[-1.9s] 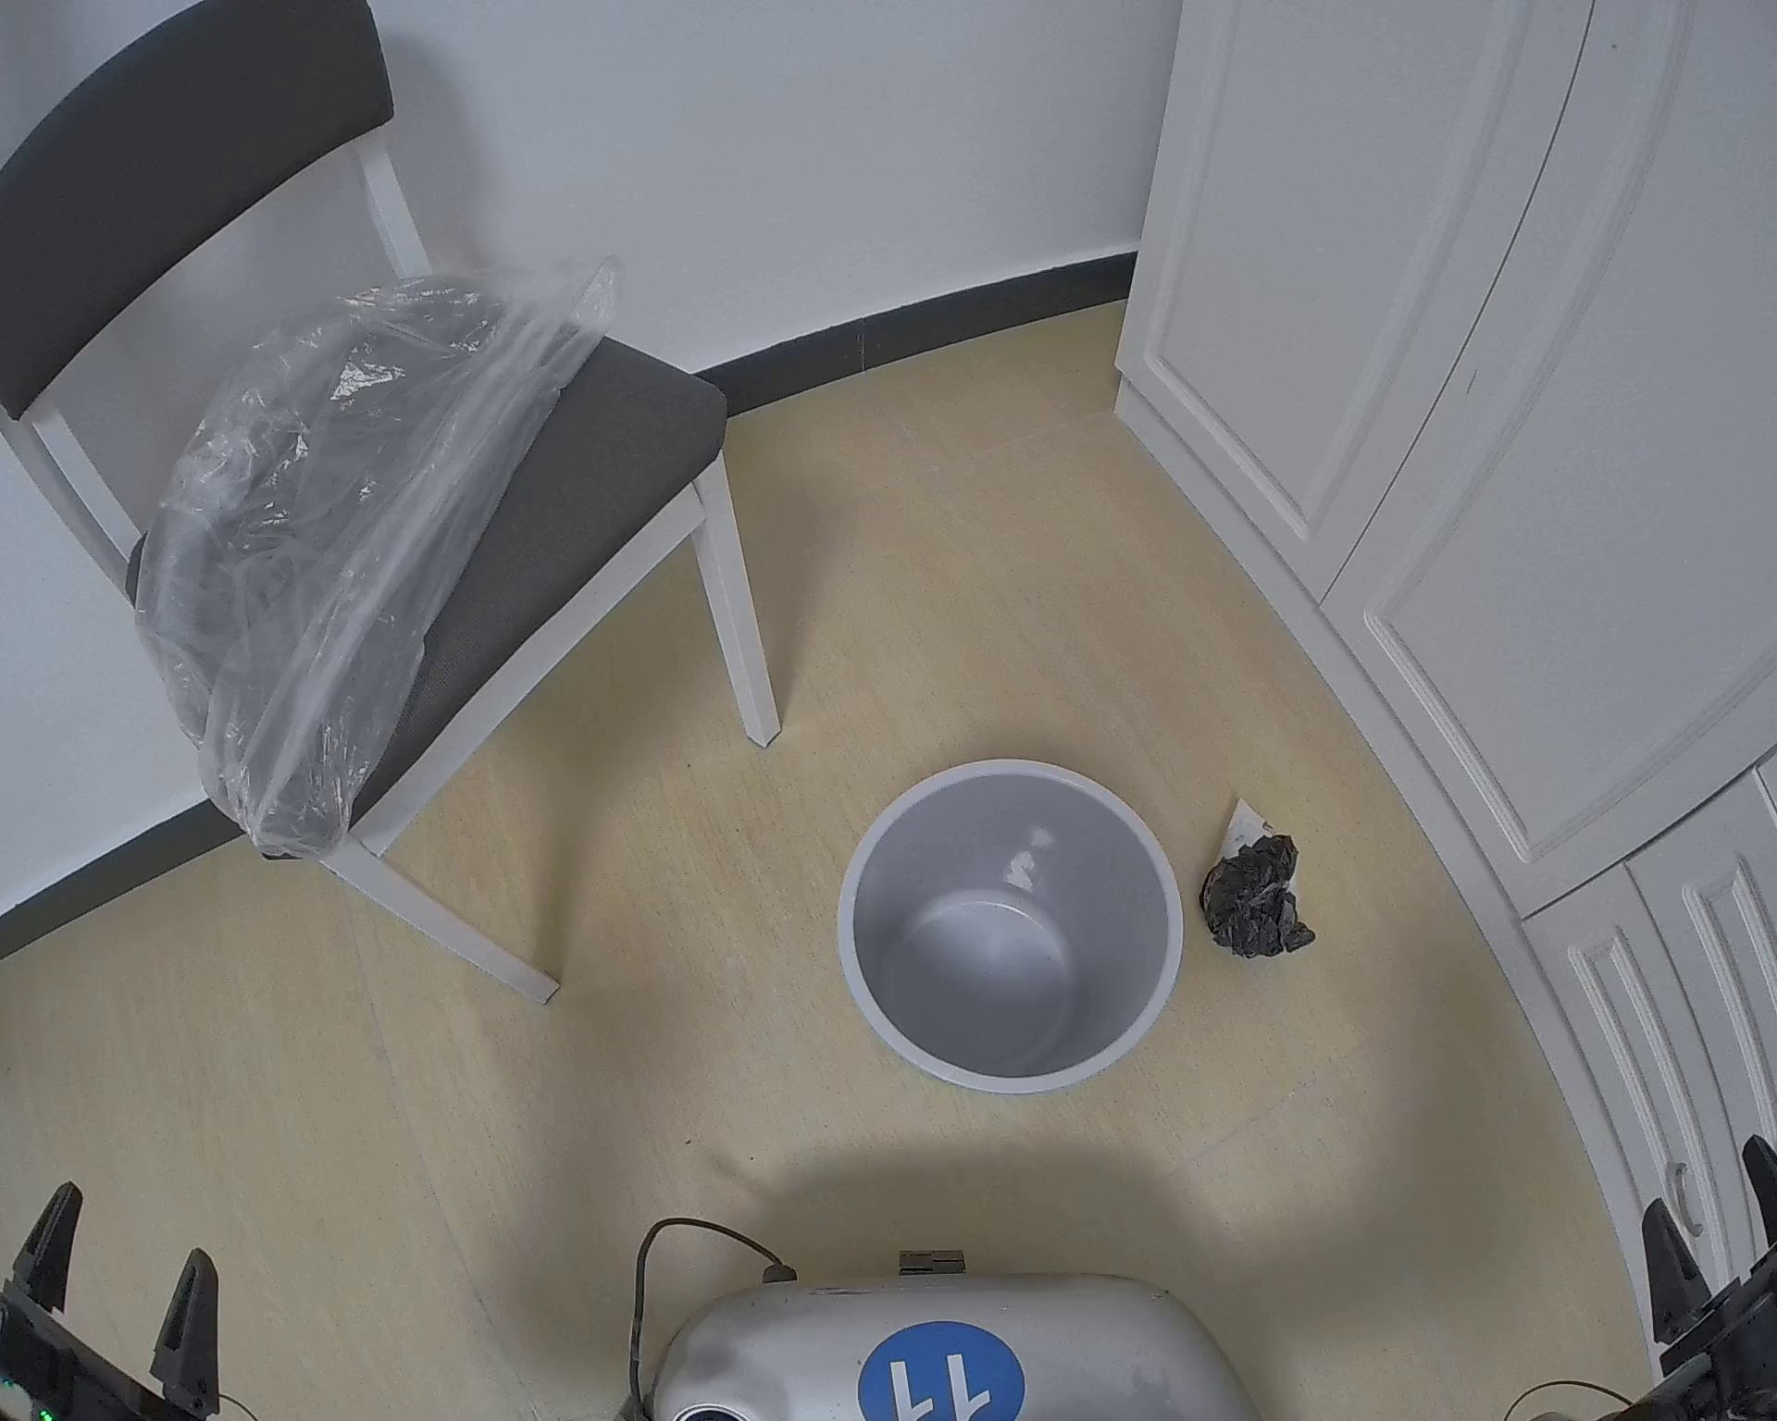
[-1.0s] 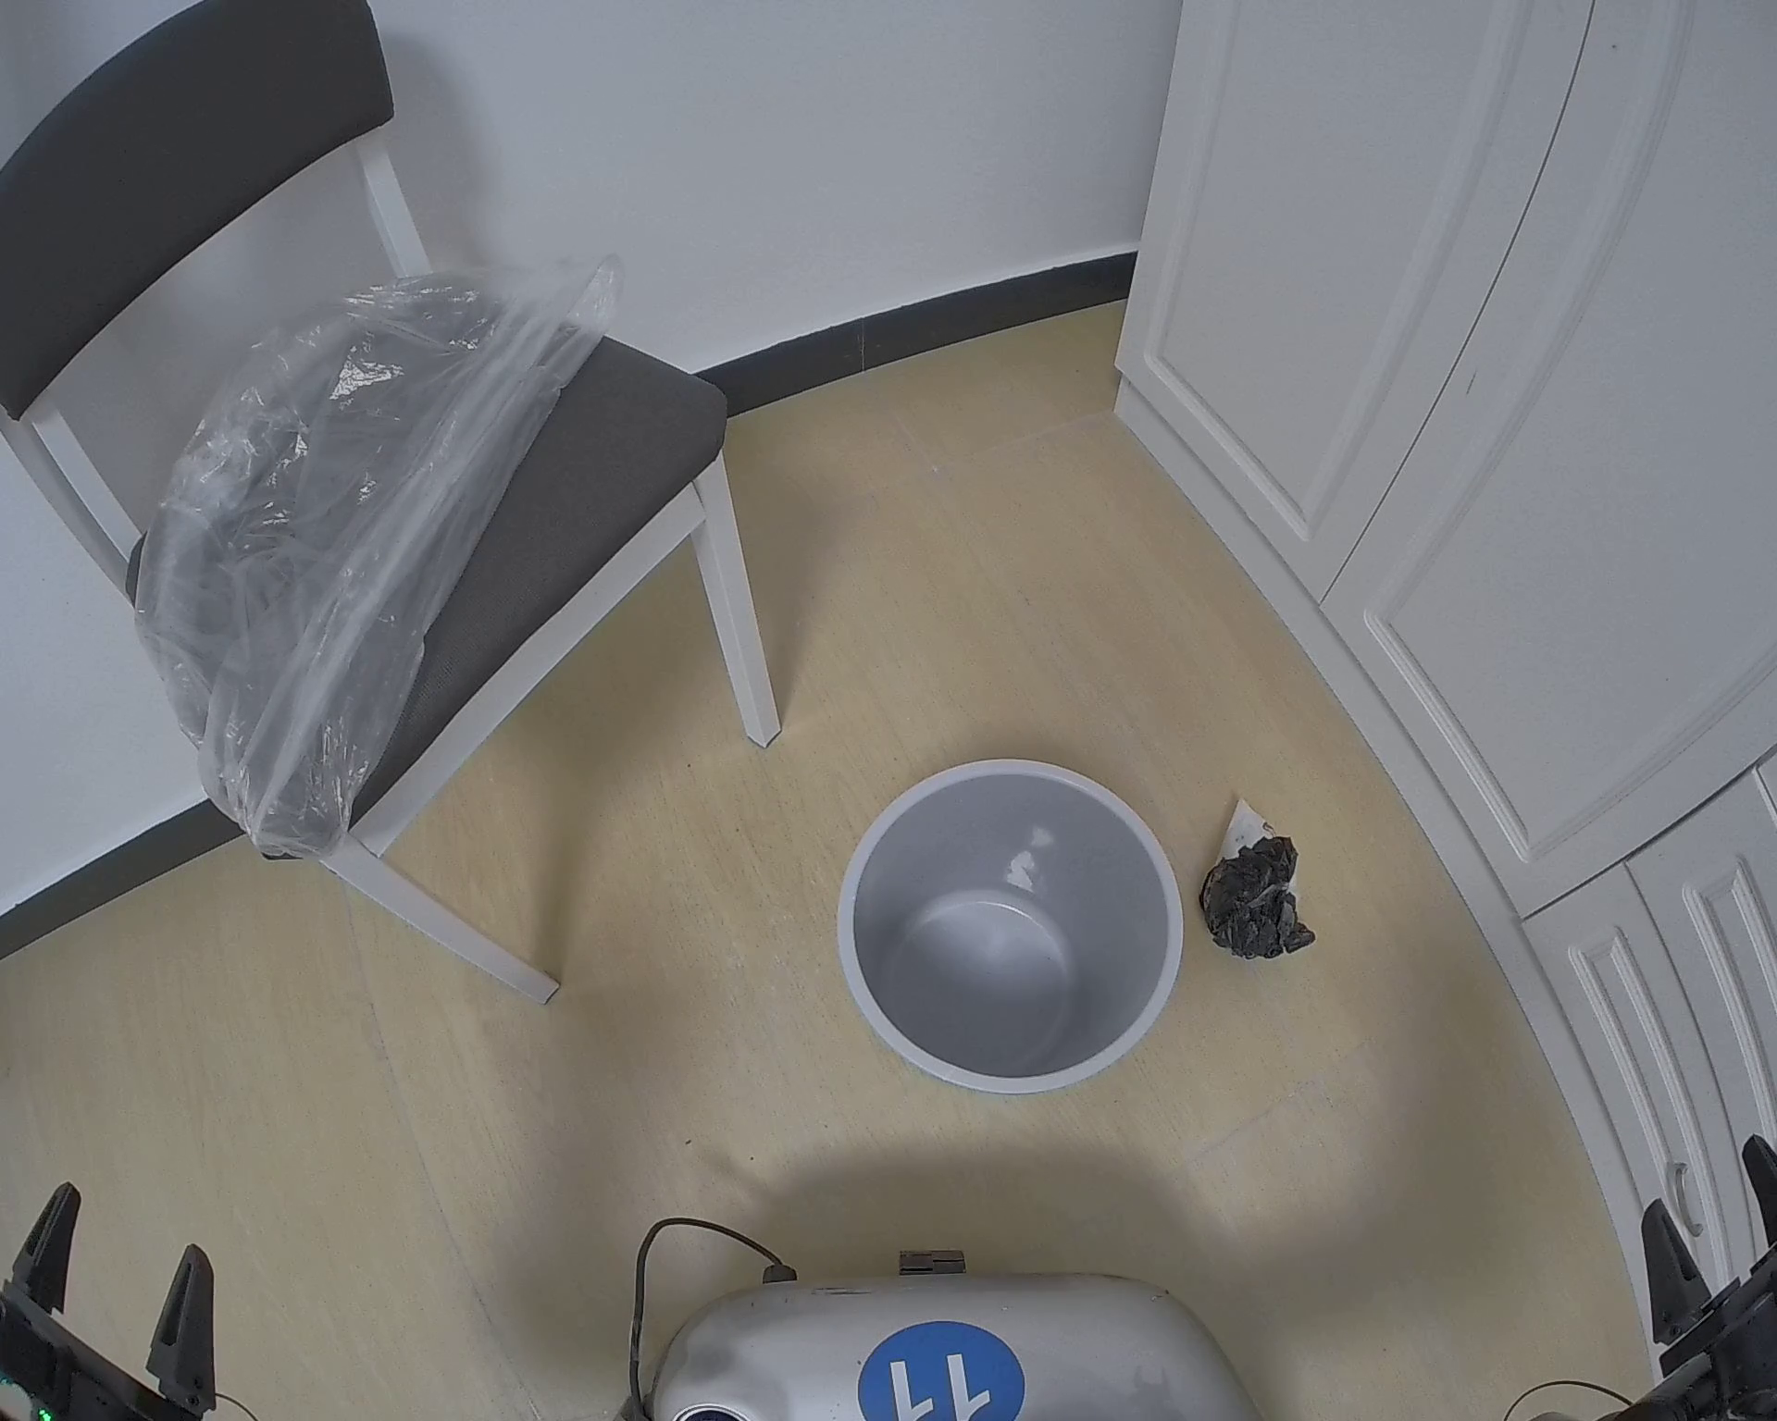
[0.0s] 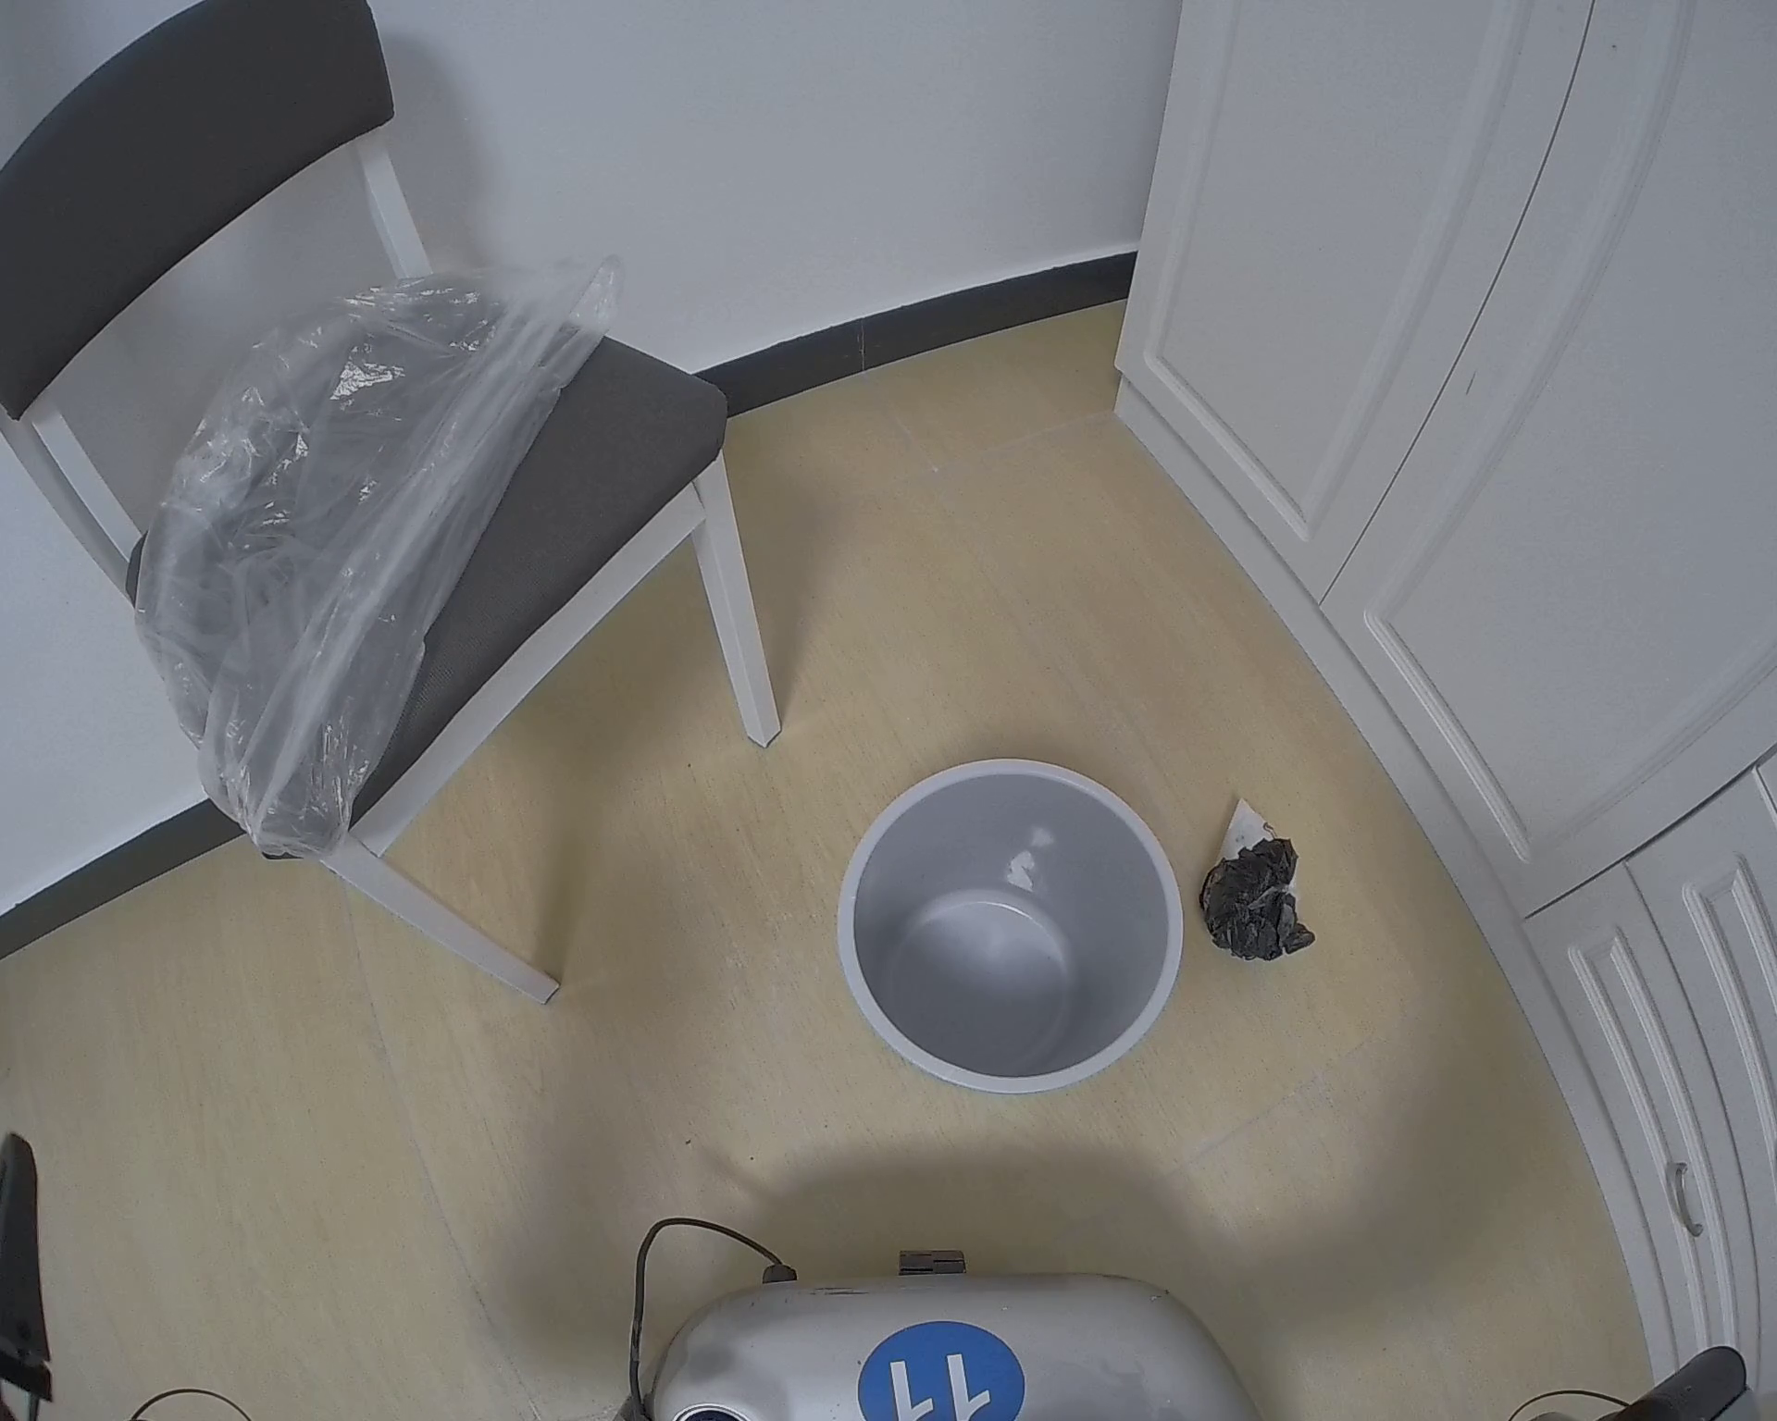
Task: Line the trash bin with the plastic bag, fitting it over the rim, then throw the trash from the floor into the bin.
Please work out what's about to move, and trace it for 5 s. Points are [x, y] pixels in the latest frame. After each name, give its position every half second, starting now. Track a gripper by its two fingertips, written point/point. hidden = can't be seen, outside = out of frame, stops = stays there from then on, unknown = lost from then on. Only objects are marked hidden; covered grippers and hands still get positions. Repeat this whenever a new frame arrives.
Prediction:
crumpled black and white trash: [1255, 888] [1255, 897] [1252, 919] stops
robot's left gripper: outside/[25, 1134] outside/[25, 861] [1, 764]/[102, 749] [61, 800]/[181, 783] [116, 811]/[259, 792] [175, 879]/[332, 868] [154, 860]/[300, 830] [147, 840]/[285, 797] [96, 848]/[223, 808] [92, 853]/[219, 813] [152, 844]/[159, 842]
robot's right gripper: outside outside outside [1701, 633]/outside [1592, 699]/[1697, 759] [1544, 758]/[1658, 802] stops

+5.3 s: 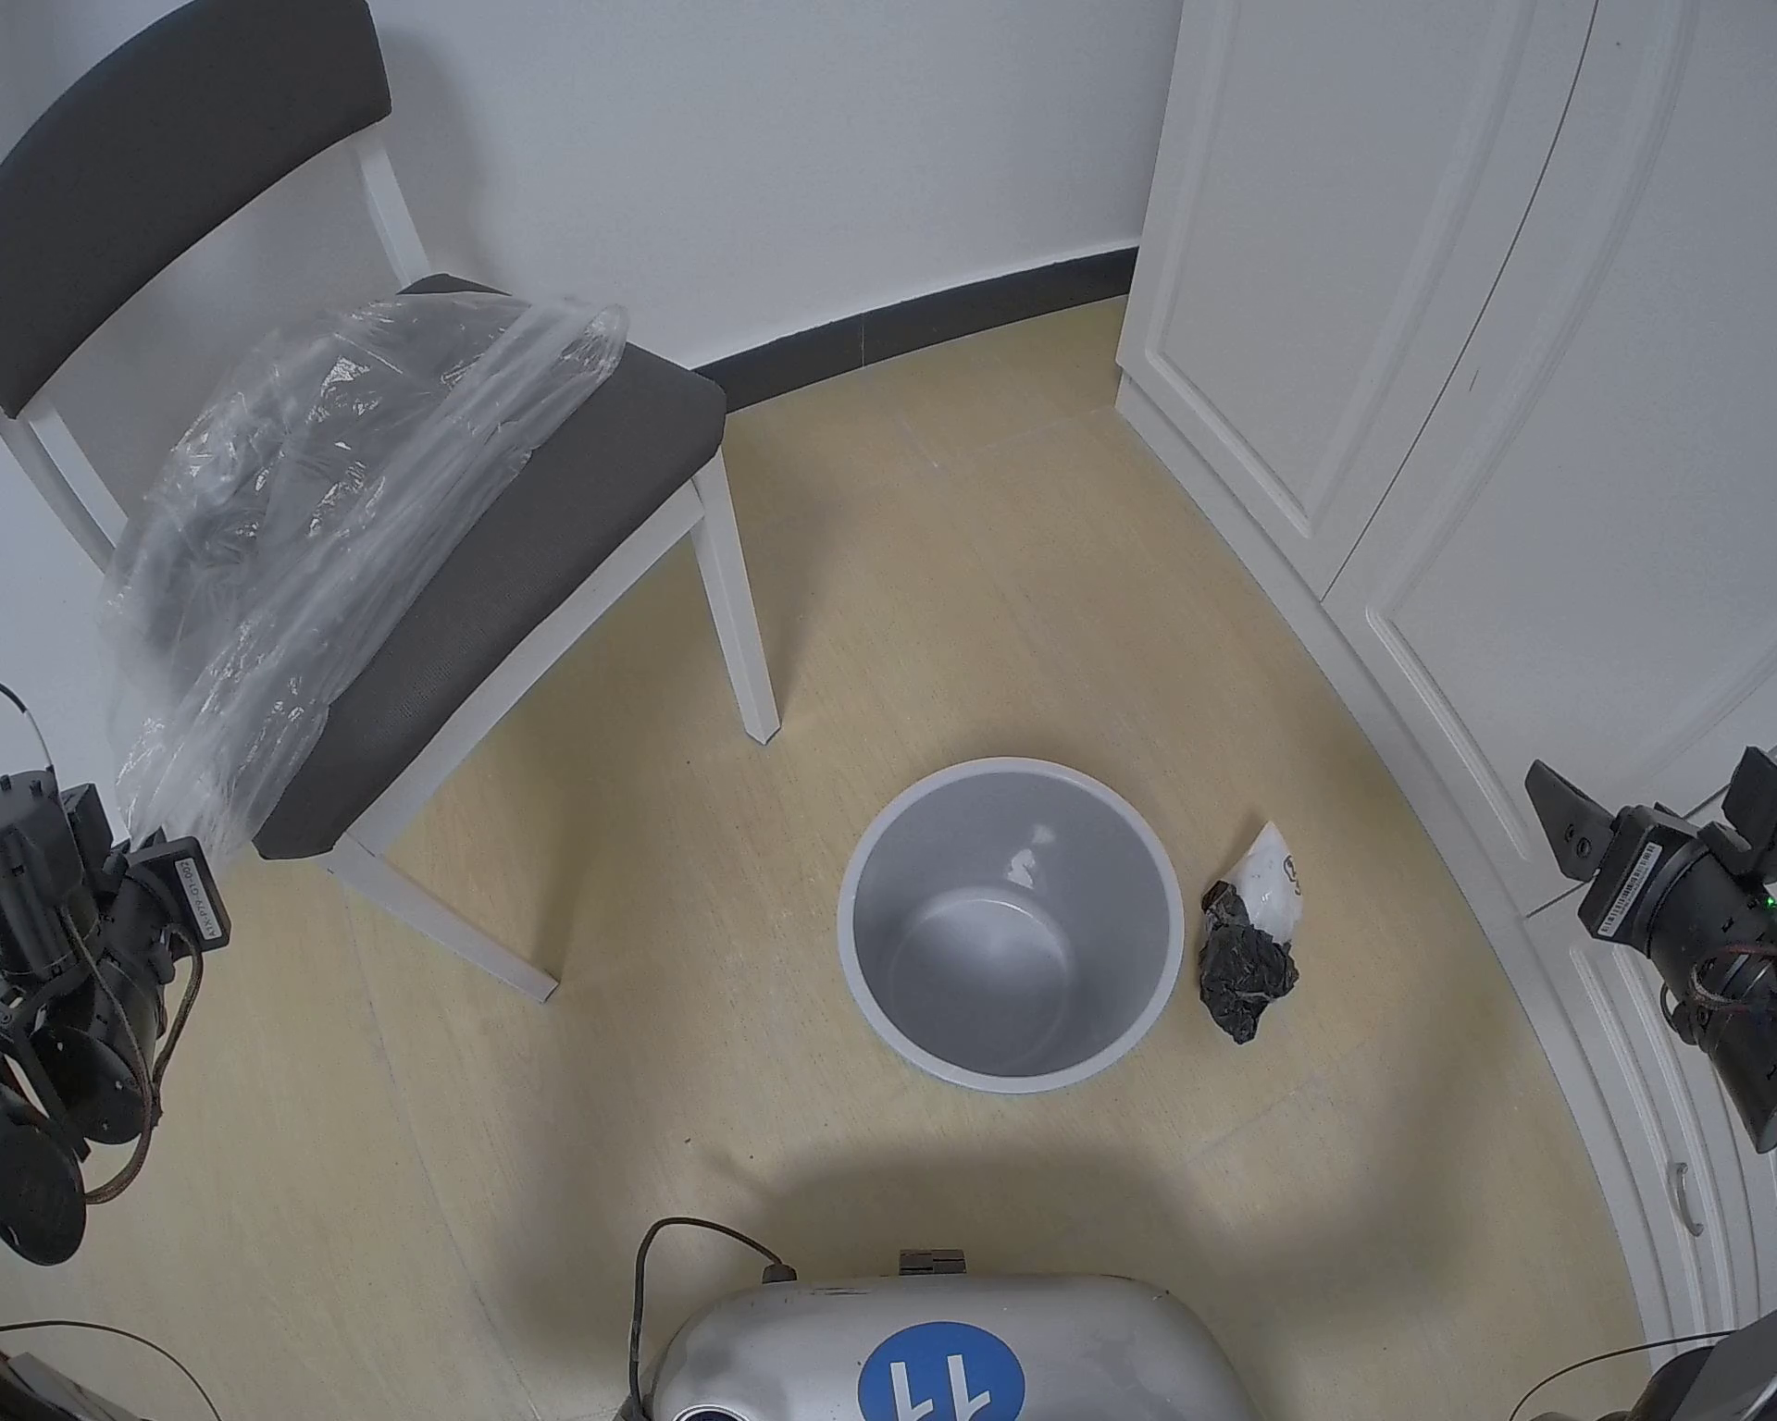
clear plastic bag: [325, 533] [335, 533] [349, 530] [392, 587] [437, 698] [471, 817] [501, 921] [523, 1009] [554, 1071] [547, 1091] [530, 1103]
robot's left gripper: [151, 843]/[158, 841] [168, 818]/[176, 817] [181, 714]/[190, 715] [240, 730]/[248, 733] [342, 978]/[349, 992] [280, 1048]/[284, 1067] [284, 1060]/[288, 1079] [291, 1104]/[294, 1124] [249, 1202]/[251, 1227] [242, 1199]/[244, 1223] [206, 1240]/[204, 1265]
robot's right gripper: [1542, 770]/[1657, 812] [1525, 814]/[1647, 834] [1467, 785]/[1597, 785] [1356, 881]/[1485, 878] [1283, 916]/[1418, 906] [1230, 982]/[1367, 954] [1164, 1011]/[1306, 982] [1126, 969]/[1263, 956] [1130, 987]/[1267, 970] [1161, 939]/[1296, 927] [1154, 942]/[1288, 930]

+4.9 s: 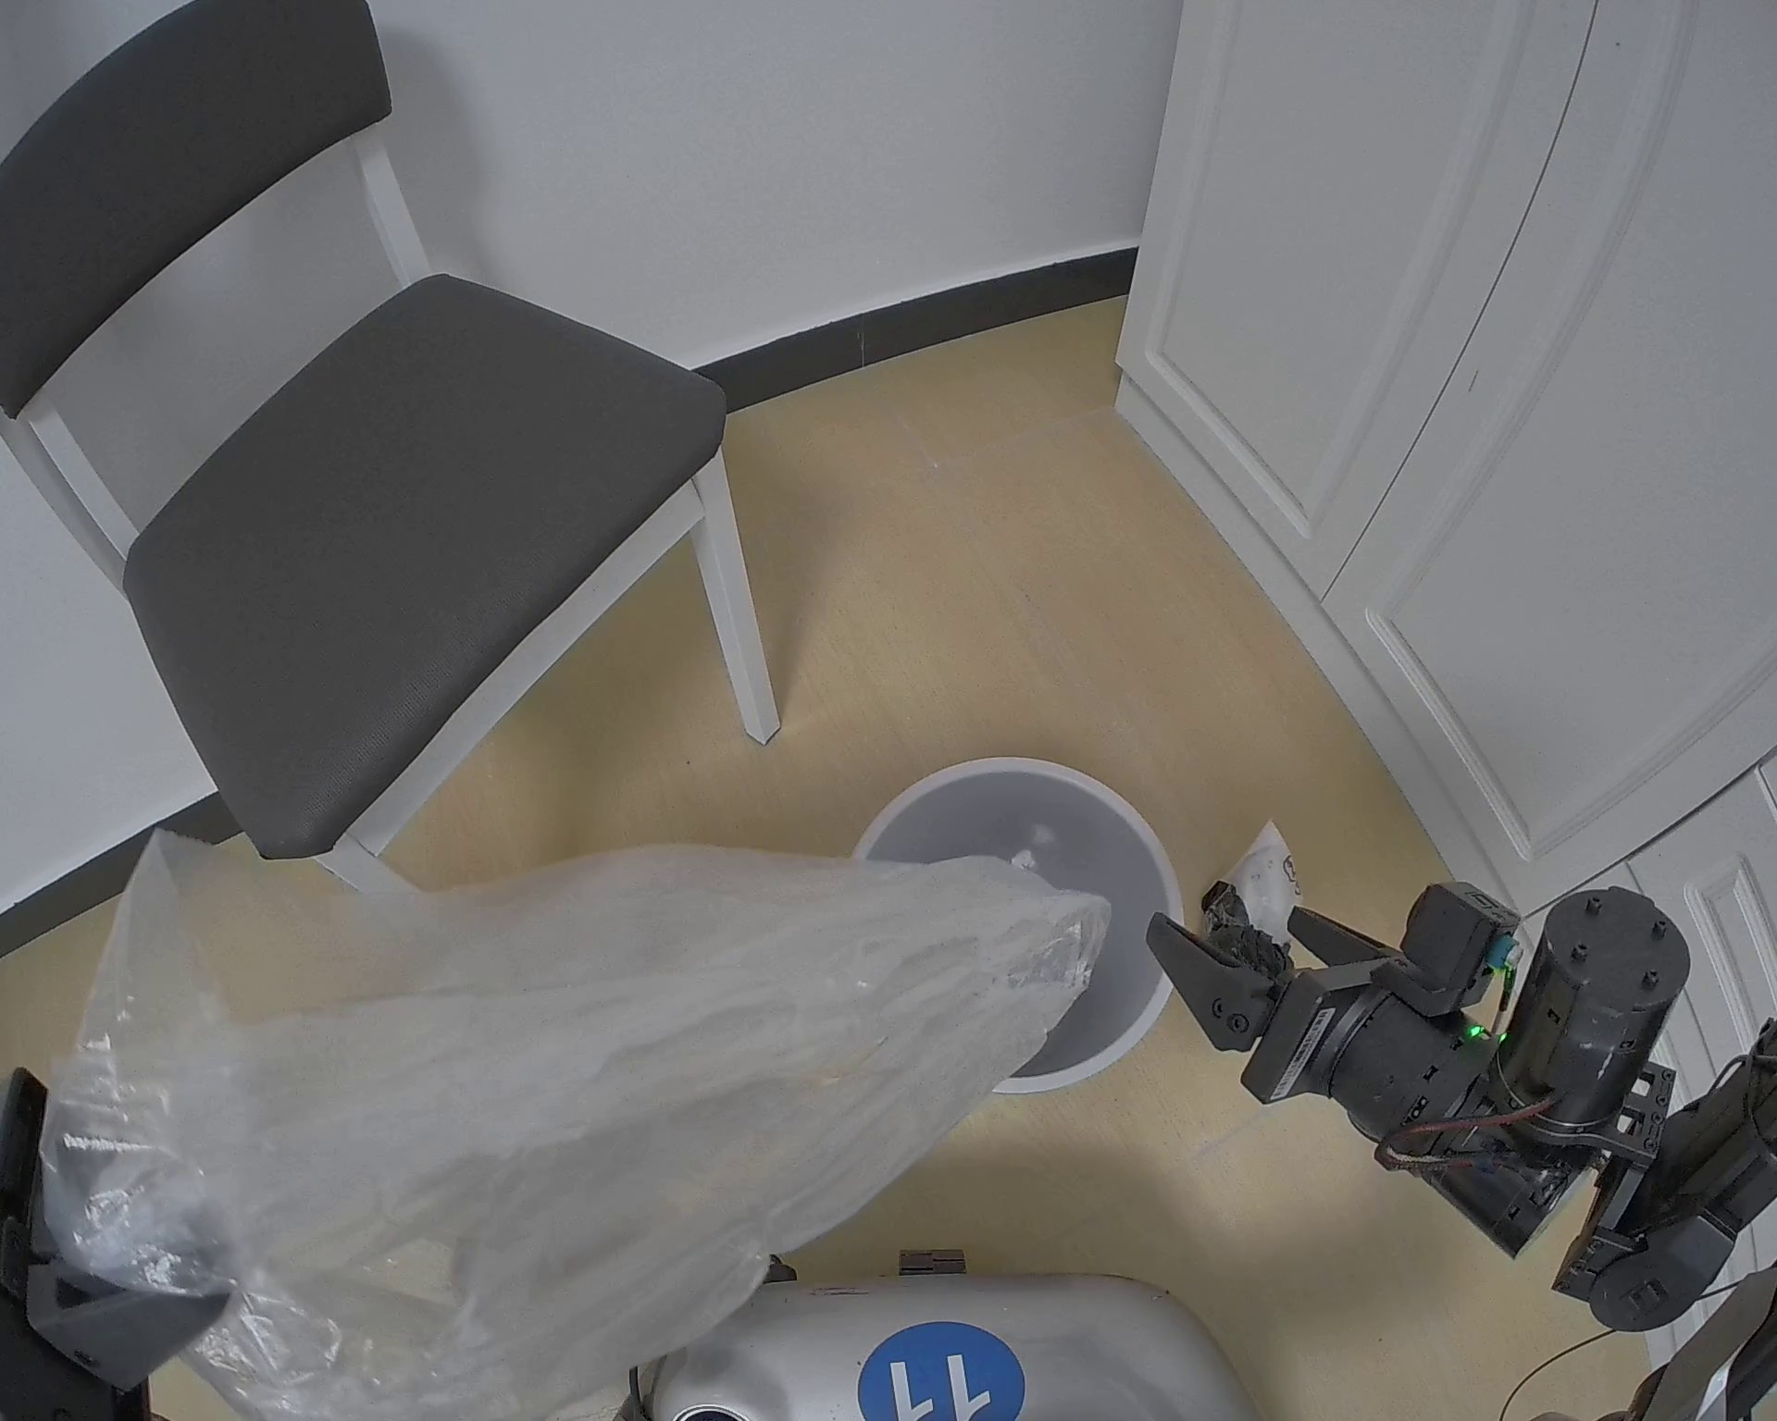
clear plastic bag: [533, 1099] [522, 1117] [518, 1122] [496, 1127] [477, 1143] [465, 1172] [463, 1177] [482, 1180] [557, 1162] [734, 1063] [858, 1001]
robot's left gripper: [219, 1243]/[218, 1268] [176, 1227]/[174, 1252] [173, 1220]/[171, 1245] [158, 1208]/[155, 1233] [158, 1206]/[156, 1231] [157, 1205]/[154, 1230] [162, 1205]/[159, 1230] [163, 1205]/[160, 1231] [200, 1206]/[197, 1231] [410, 1251]/[412, 1270] [488, 1190]/[496, 1202]
robot's right gripper: [1161, 926]/[1294, 918] [1110, 1034]/[1252, 995] [1032, 1035]/[1178, 986] [975, 1049]/[1108, 1018] [906, 1105]/[1030, 1089] [898, 1136]/[1023, 1116] [891, 1147]/[1019, 1125] [946, 1136]/[974, 1130] [996, 1060]/[1003, 1058] [1126, 968]/[1134, 965] [1290, 909]/[1298, 906]

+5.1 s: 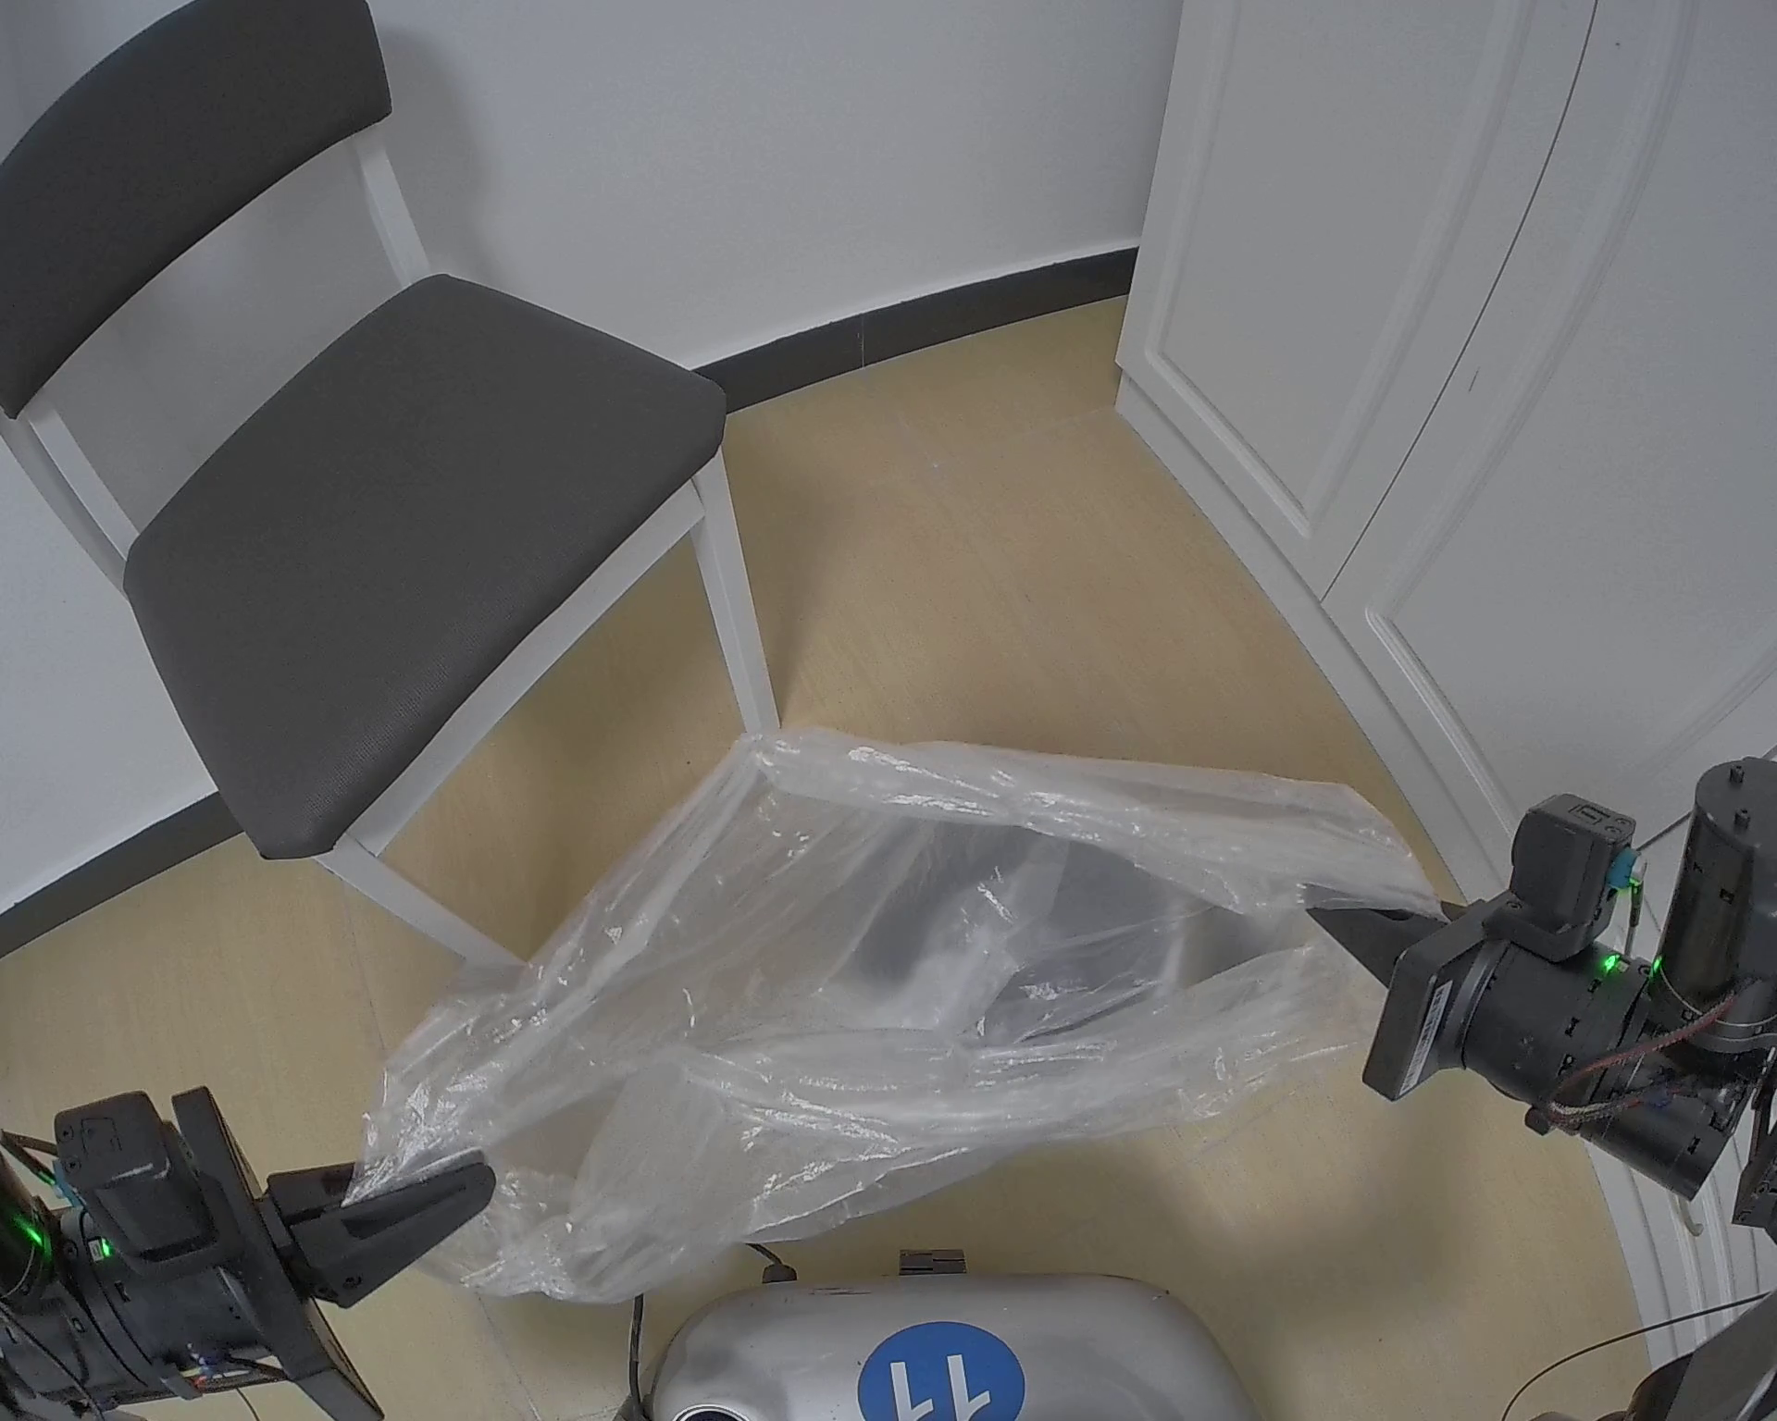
clear plastic bag: [880, 991] [912, 1017] [943, 1044] [947, 1060] [946, 1068] [960, 1050] [985, 984] [1031, 941] [1075, 918] [1059, 871] [1032, 854]
robot's left gripper: [482, 1168]/[490, 1179] [447, 1119]/[457, 1128] [409, 1091]/[418, 1099] [392, 1079]/[401, 1086] [402, 1089]/[411, 1097] [464, 1083]/[473, 1092] [646, 1017]/[657, 1026] [962, 981]/[974, 989] [1005, 900]/[1017, 904] [975, 845]/[986, 848] [957, 827]/[968, 829]
robot's right gripper: [1313, 892]/[1321, 889] [1372, 899]/[1380, 895] [1409, 929]/[1417, 924] [1422, 955]/[1430, 950] [1417, 974]/[1425, 969] [1376, 949]/[1384, 943] [1280, 885]/[1289, 880] [1223, 935]/[1231, 930] [1237, 913]/[1245, 908] [1216, 869]/[1223, 866] [1166, 878]/[1173, 875]

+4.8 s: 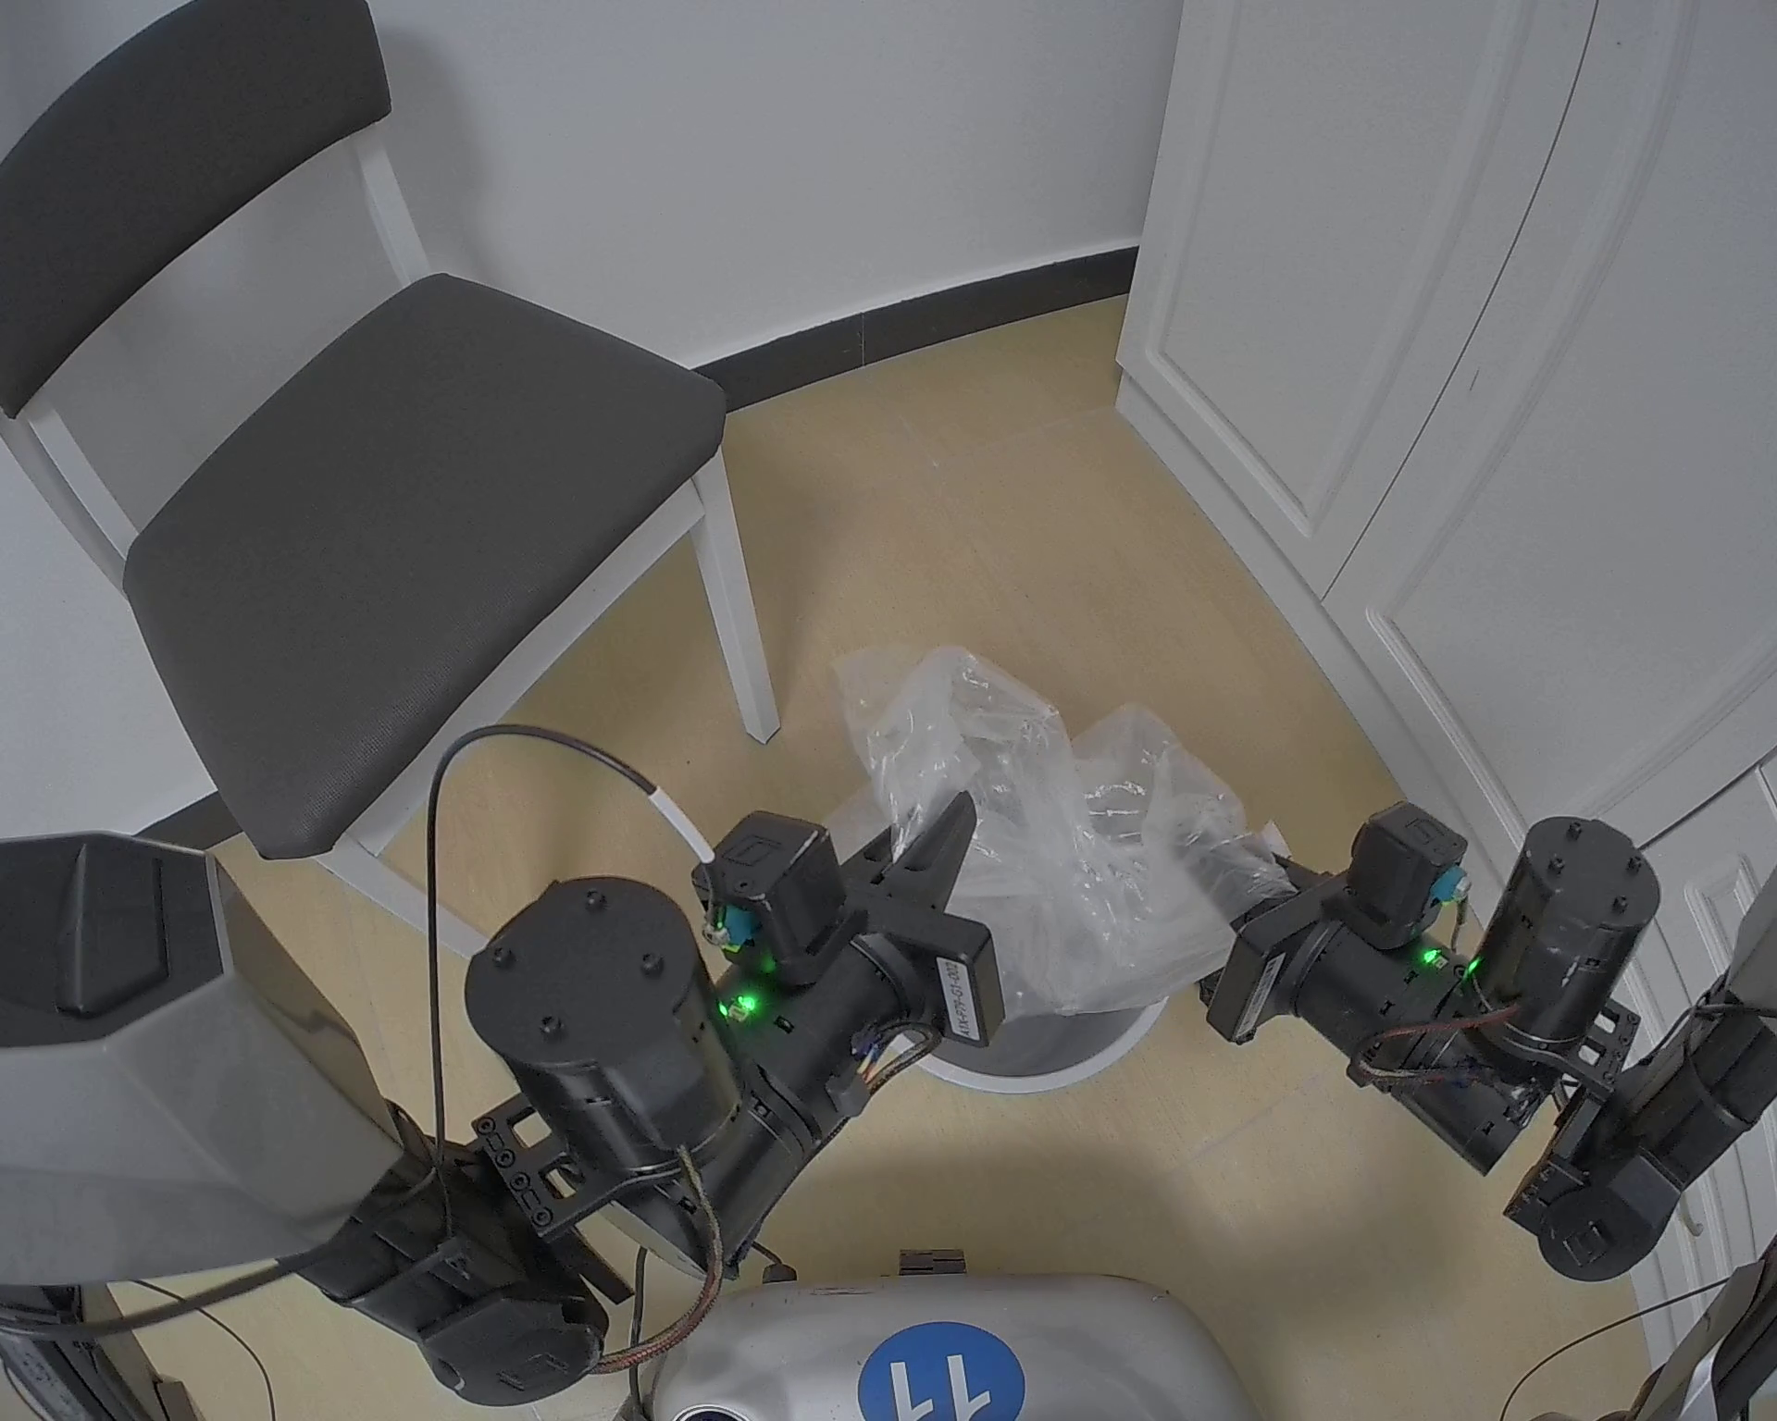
clear plastic bag: [1041, 846] [1019, 866] [1049, 855] [1088, 902] [1074, 924] [1045, 931] [1023, 928] [1027, 939] [1034, 941] [1047, 950] [1049, 972]
robot's left gripper: [952, 811]/[964, 814] [966, 840]/[977, 842] [1010, 847]/[1022, 848] [1077, 894]/[1087, 894] [1024, 896]/[1033, 896] [919, 885]/[927, 885] [783, 935]/[791, 938] [715, 948]/[722, 951] [703, 954]/[710, 957] [735, 973]/[742, 977] [719, 1027]/[726, 1032]
robot's right gripper: [1185, 837]/[1192, 834] [1145, 916]/[1152, 913] [1185, 898]/[1192, 896] [1211, 907]/[1217, 904] [1204, 945]/[1210, 941] [1191, 948]/[1197, 945] [1265, 900]/[1270, 898] [1317, 911]/[1323, 909] [1324, 929]/[1330, 926] [1320, 927]/[1326, 924] [1356, 944]/[1361, 940]

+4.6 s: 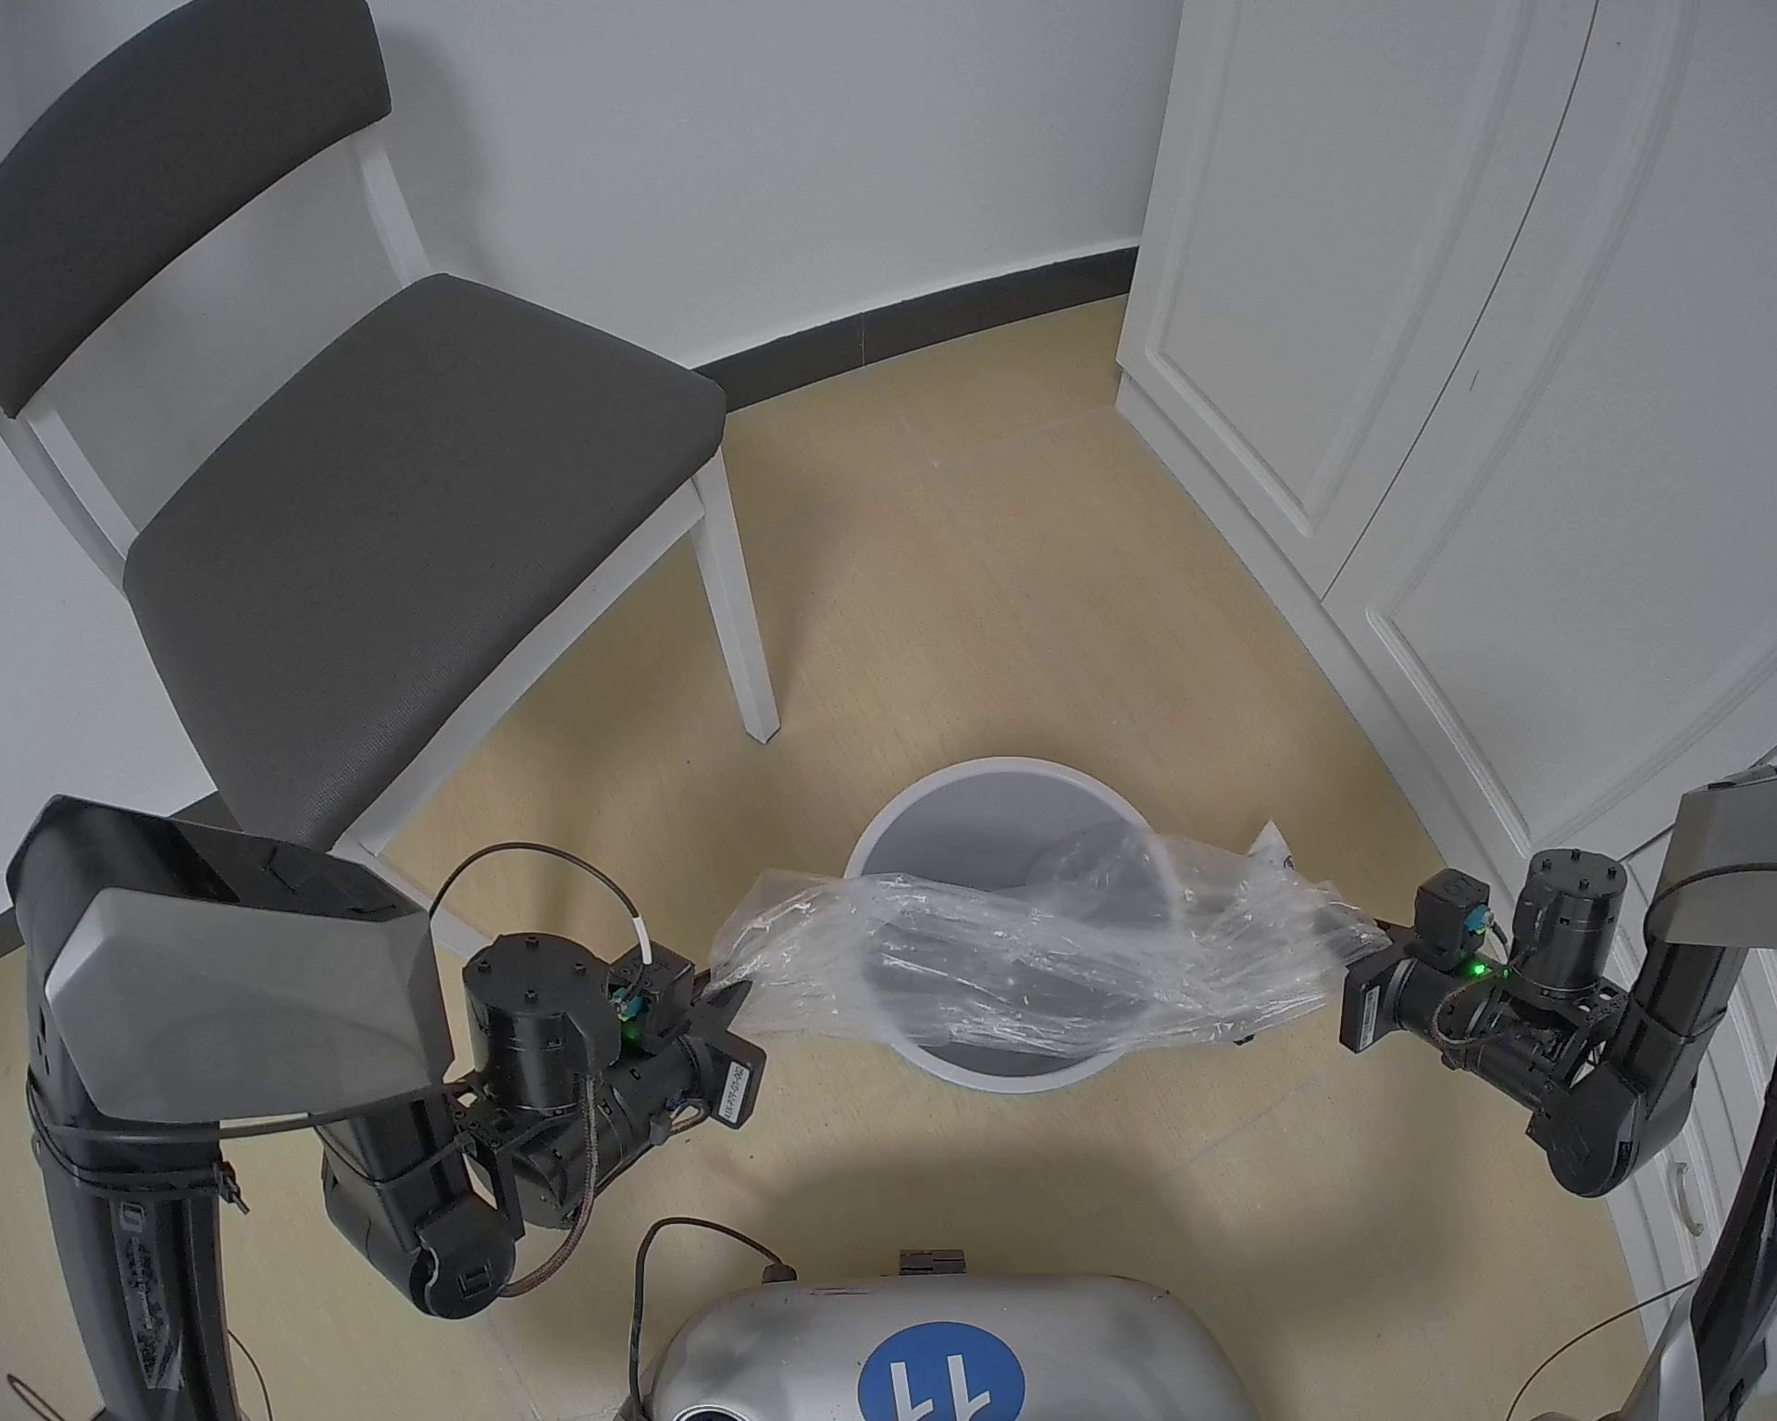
clear plastic bag: [1049, 952] [1049, 977] [1049, 1003] [1053, 1018] [1052, 1015] [1049, 1020] [1045, 1023] [1038, 1013] [1031, 998] [1025, 983] [1022, 982]
robot's left gripper: [736, 976]/[744, 980] [713, 1047]/[720, 1053] [706, 1086]/[712, 1092] [736, 1118]/[742, 1124] [721, 1066]/[728, 1071] [704, 1095]/[710, 1101] [726, 1109]/[732, 1115] [732, 1025]/[739, 1029] [724, 963]/[731, 967] [705, 982]/[713, 986] [704, 985]/[712, 988]
robot's right gripper: [1322, 924]/[1327, 921] [1363, 952]/[1368, 949] [1372, 985]/[1377, 981] [1350, 1030]/[1355, 1025] [1340, 1025]/[1345, 1021] [1356, 1039]/[1361, 1035] [1320, 1058]/[1324, 1053] [1296, 1010]/[1301, 1007] [1282, 970]/[1288, 968] [1301, 977]/[1306, 974] [1289, 994]/[1295, 991]

